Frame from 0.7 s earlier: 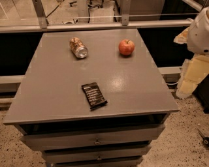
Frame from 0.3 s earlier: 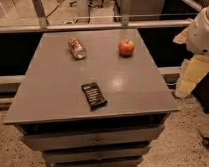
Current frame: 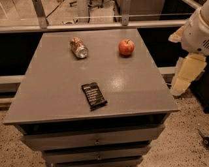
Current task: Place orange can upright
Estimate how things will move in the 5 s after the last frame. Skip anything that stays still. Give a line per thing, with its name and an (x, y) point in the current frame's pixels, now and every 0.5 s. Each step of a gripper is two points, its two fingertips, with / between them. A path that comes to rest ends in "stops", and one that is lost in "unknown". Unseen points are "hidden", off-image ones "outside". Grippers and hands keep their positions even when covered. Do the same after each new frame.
orange can: (79, 48) (77, 48) (77, 48) (77, 48) (78, 48) (78, 48) (78, 48) (78, 48) (78, 48) (78, 46) (78, 40)
robot gripper: (175, 94)/(169, 39) (138, 74)/(142, 34) (119, 65)/(128, 32) (108, 60)/(120, 30) (90, 53)/(105, 27) (73, 48)/(92, 25) (65, 49)/(88, 31) (63, 51)/(87, 37) (67, 52)/(84, 41) (70, 51)/(83, 42) (68, 43)/(80, 35)

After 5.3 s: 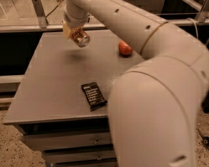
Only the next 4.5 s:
orange can: (78, 35) (75, 42) (73, 43) (84, 39) (91, 37) (96, 42) (101, 47) (106, 53) (112, 61) (113, 62)
robot gripper: (66, 38)/(78, 30) (63, 43)/(73, 34) (60, 41)/(68, 32) (71, 36)/(78, 28) (79, 35)/(85, 26) (85, 40)/(90, 31) (90, 46)/(94, 35) (95, 52)/(100, 41) (101, 60)/(105, 49) (103, 63)/(109, 51)

